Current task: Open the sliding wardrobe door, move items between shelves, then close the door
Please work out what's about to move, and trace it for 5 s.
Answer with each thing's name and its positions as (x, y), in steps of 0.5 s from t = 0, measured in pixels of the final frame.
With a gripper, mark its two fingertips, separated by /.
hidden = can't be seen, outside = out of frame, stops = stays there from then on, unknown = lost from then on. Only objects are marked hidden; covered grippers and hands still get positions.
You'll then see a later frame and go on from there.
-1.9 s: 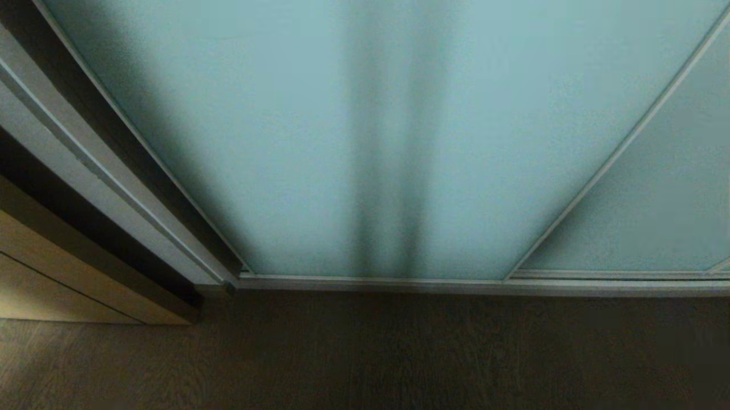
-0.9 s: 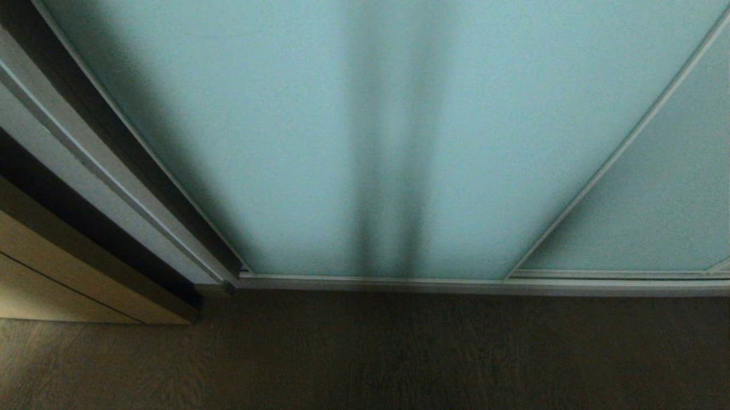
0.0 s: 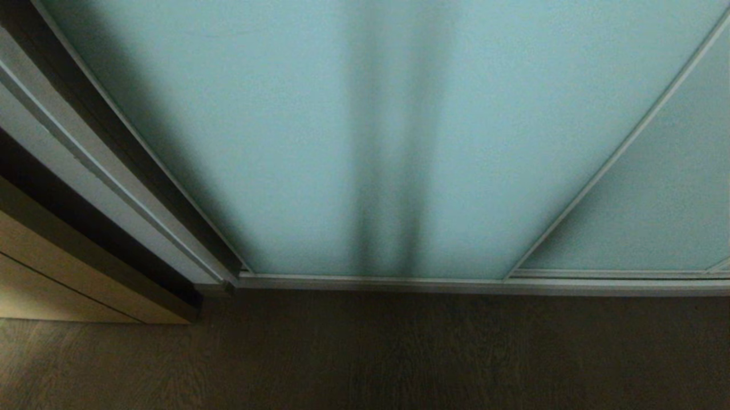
light blue sliding wardrobe door: (382, 120) (382, 120) (382, 120) (387, 120) (406, 121) (442, 124) (497, 131) (535, 136) (571, 140) (601, 146) (625, 155)

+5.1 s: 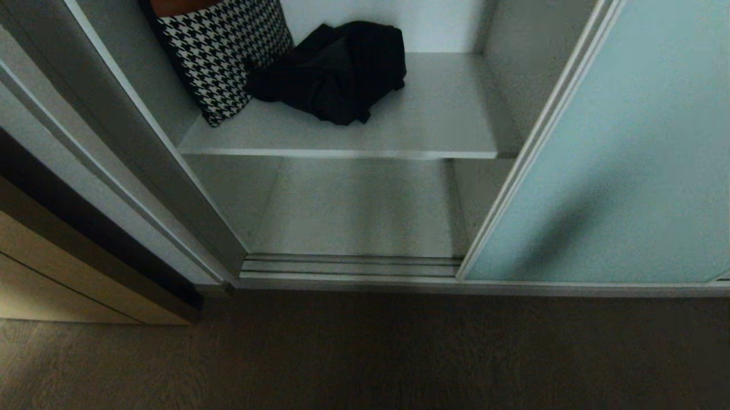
light blue sliding wardrobe door: (631, 157) (648, 174) (656, 183) (657, 185) (659, 187) (660, 188) (660, 188) (664, 214) (667, 237) stops
black fabric bag: (333, 71) (333, 71) (333, 71) (333, 71) (333, 71) (333, 71) (333, 71) (332, 83) (332, 93) stops

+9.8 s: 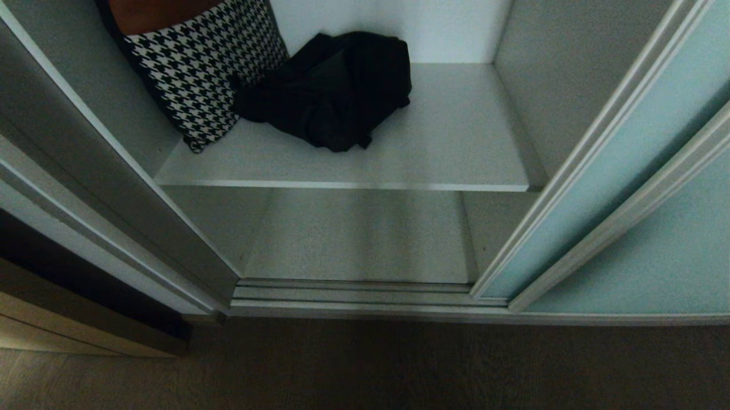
black fabric bag: (331, 89) (326, 62) (326, 59) stops
robot's left gripper: outside outside outside outside outside outside outside (167, 80)/(168, 79) (220, 91)/(238, 65) (249, 108)/(271, 68) (270, 84)/(291, 30)

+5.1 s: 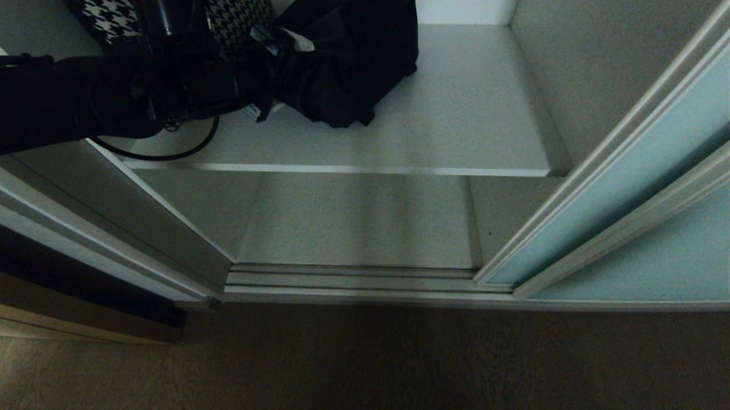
black fabric bag: (331, 56) (331, 56) (332, 56) (336, 55) (343, 55) (317, 78) (269, 117) (189, 162) (149, 223) (101, 255) (105, 308)
robot's left gripper: (270, 84)/(291, 29) (280, 97)/(301, 44) (294, 97)/(313, 46) (299, 84)/(313, 54) (311, 70)/(312, 68) (289, 40)/(291, 37) (202, 59)/(204, 56) (109, 146)/(112, 144) (17, 218)/(20, 217) outside outside

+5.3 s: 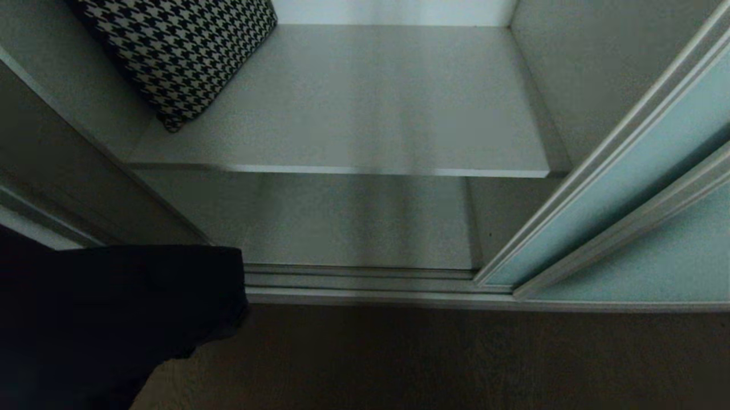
black fabric bag: (100, 325) (97, 349) (95, 355) (92, 360) (122, 372) (172, 382) (194, 385) (202, 386) (208, 383) stops

